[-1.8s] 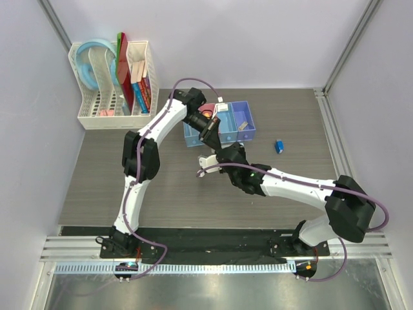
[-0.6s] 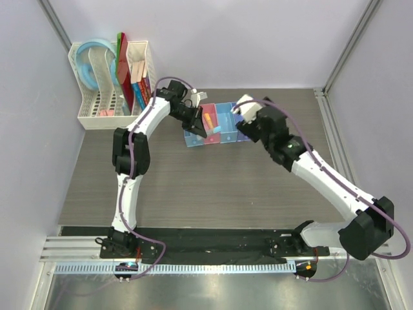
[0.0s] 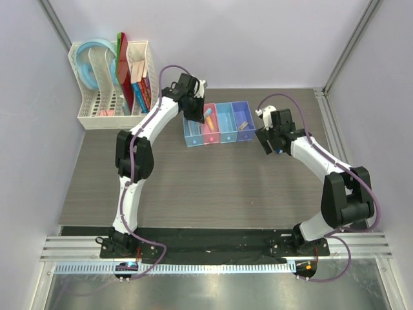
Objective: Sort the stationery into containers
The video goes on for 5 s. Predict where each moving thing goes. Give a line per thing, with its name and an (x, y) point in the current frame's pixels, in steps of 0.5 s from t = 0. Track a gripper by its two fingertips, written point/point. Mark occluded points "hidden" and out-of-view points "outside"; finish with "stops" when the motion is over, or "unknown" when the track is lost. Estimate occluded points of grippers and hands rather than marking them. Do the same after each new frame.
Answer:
blue-capped highlighter: (206, 116) hidden hidden hidden hidden (208, 125) stops
small blue sharpener: (279, 147) (279, 147) hidden hidden hidden hidden hidden (278, 151) (272, 160) (266, 164) (264, 164)
robot's left gripper: (203, 122)/(204, 122) (206, 117)/(206, 117) (204, 122)/(205, 122) (203, 121)/(206, 121) (205, 123)/(214, 124) (204, 119)/(216, 121) (191, 111)/(205, 114) (172, 126)/(186, 130) (170, 141)/(183, 146) stops
robot's right gripper: (269, 147)/(286, 137) (269, 152)/(285, 145) (273, 153)/(285, 150) (274, 154)/(282, 152) (277, 153)/(284, 151) (279, 152)/(283, 151) (281, 152)/(285, 150) (280, 159)/(284, 157) (274, 171)/(277, 169) (269, 171)/(272, 168) (268, 171)/(270, 169)

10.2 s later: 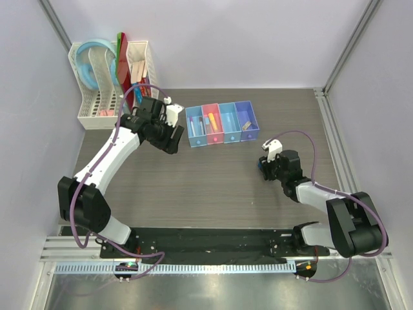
small blue sharpener: (262, 165) (263, 163) (252, 148) (238, 139) (225, 148) hidden hidden hidden hidden hidden hidden
robot's left gripper: (164, 144)/(177, 151) (164, 144)/(177, 151) (166, 147)/(178, 155) (185, 132)/(195, 139) (202, 136)/(210, 141) (209, 142)/(216, 147) (210, 138)/(217, 143) (210, 138)/(217, 143) (209, 139)/(217, 144) (205, 139)/(213, 144) (182, 138)/(191, 144)
robot's right gripper: (261, 168)/(269, 164) (263, 166)/(267, 164) (260, 124)/(263, 120) (236, 154)/(237, 150) (227, 146)/(229, 141) (222, 145)/(224, 140) (220, 148)/(222, 143) (222, 147)/(224, 142) (224, 147)/(226, 143) (221, 142)/(223, 137) (225, 103)/(228, 99)

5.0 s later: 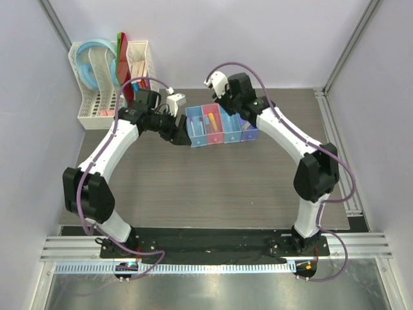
robot's left gripper: (183, 137)/(192, 143) (170, 144)/(181, 157) (167, 146)/(178, 160) (159, 152)/(172, 167) (157, 152)/(171, 167) (158, 153)/(171, 167) (163, 145)/(179, 154) (167, 117)/(185, 120) (171, 130)/(189, 133) (169, 124)/(188, 127) (176, 123)/(195, 125)
robot's right gripper: (224, 105)/(227, 102) (225, 107)/(228, 104) (225, 114)/(228, 111) (228, 123)/(230, 120) (227, 125)/(232, 119) (226, 120)/(233, 113) (248, 95)/(258, 90) (257, 107)/(266, 103) (253, 117)/(262, 114) (253, 126)/(261, 123) (252, 132)/(260, 129)

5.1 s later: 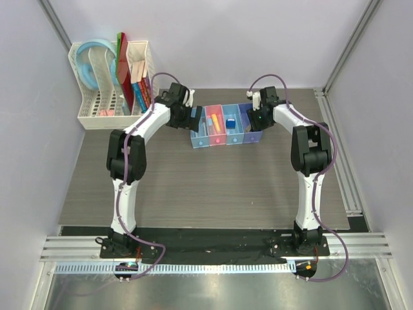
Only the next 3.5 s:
blue-capped highlighter: (211, 127) (210, 130) (206, 137) (204, 141) stops
small blue sharpener: (231, 123) (230, 129) (226, 136) (224, 140) stops
four-compartment coloured organizer: (226, 125) (224, 129) (220, 137) (217, 141) stops
robot's left gripper: (179, 127)/(198, 131) (178, 136)/(196, 140) (175, 143)/(193, 147) (174, 147)/(193, 151) (174, 142)/(192, 146) (159, 118)/(180, 124) (122, 135)/(141, 137) (126, 137)/(143, 139)
robot's right gripper: (252, 132)/(260, 129) (250, 137)/(258, 134) (248, 147)/(255, 143) (246, 152)/(253, 148) (246, 149)/(254, 144) (253, 124)/(273, 114) (271, 142)/(292, 133) (268, 144)/(289, 134)

